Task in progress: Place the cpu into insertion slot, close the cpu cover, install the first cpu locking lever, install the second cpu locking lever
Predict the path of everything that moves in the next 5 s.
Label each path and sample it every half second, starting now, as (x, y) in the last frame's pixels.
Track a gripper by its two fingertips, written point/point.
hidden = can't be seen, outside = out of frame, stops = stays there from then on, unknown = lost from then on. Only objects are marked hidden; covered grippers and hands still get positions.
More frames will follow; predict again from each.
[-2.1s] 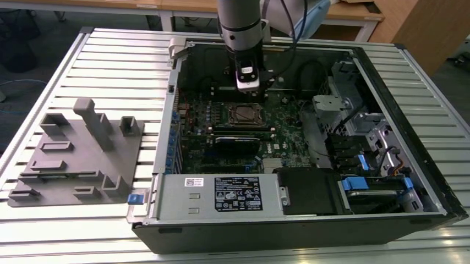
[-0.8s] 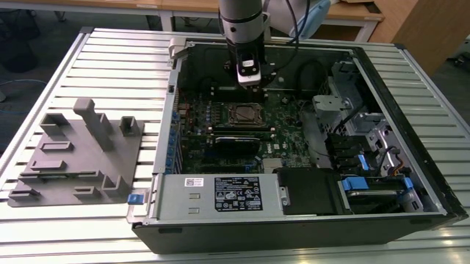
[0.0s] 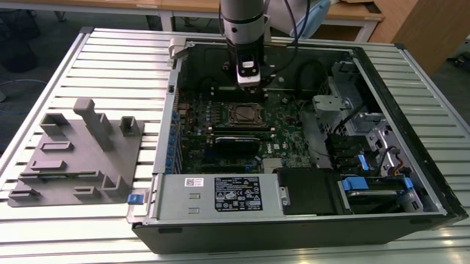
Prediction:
gripper: (251, 102)/(250, 102) (248, 103)/(248, 103) (246, 104)/(245, 104) (245, 104)/(245, 104) (245, 104)/(245, 104) (245, 104)/(245, 104) (245, 106)/(245, 106) stops

